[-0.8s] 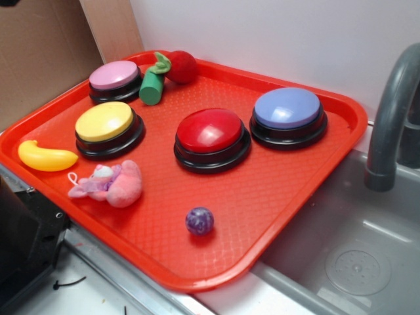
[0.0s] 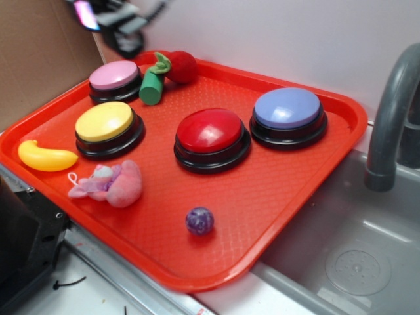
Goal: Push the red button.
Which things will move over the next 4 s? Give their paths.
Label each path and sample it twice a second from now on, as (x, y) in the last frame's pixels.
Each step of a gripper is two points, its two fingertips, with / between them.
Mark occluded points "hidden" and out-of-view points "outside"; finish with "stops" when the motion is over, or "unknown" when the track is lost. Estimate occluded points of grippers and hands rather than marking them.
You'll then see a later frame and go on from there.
robot's right gripper: (106, 32)/(136, 50) (193, 87)/(221, 111) (203, 115)/(229, 139) (192, 101)/(219, 127) (178, 70)/(207, 93) (166, 58)/(196, 77) (152, 47)/(186, 64) (144, 37)/(181, 52) (136, 30)/(174, 46)

